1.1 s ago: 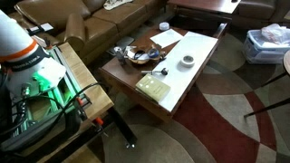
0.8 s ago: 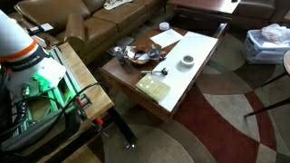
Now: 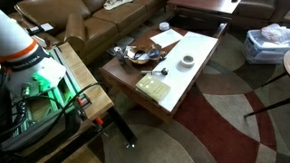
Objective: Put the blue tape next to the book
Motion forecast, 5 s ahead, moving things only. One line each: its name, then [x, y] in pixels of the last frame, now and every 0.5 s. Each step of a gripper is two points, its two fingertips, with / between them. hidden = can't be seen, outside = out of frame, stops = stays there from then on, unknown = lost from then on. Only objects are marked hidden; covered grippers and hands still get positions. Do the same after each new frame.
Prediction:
blue tape roll: [154, 53] [154, 53] [154, 53] [154, 53] [154, 53] [154, 53] [154, 53] [154, 53] [154, 53] [155, 52] [160, 45]
gripper: outside outside [150, 7]/[141, 1] [152, 10]/[143, 4] [152, 35]/[146, 28] [151, 45]/[146, 38] [154, 46]/[148, 40] [154, 53]/[149, 47] [156, 56]/[153, 52] [157, 54]/[156, 53] [163, 49]/[163, 48]

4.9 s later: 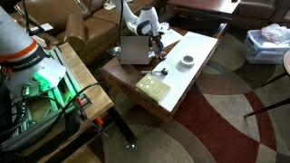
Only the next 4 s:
blue tape roll: [159, 47] [164, 43] [178, 57] [181, 62] [180, 70] [180, 73] [178, 78] [176, 80] [173, 83]
gripper: [161, 51]/[161, 50] [166, 47]/[166, 46] [180, 60]/[180, 59] [182, 65]/[182, 65] [180, 75]/[180, 75] [177, 77]/[178, 76] [176, 83]/[177, 82] [173, 84]/[174, 84] [172, 83]/[173, 81]

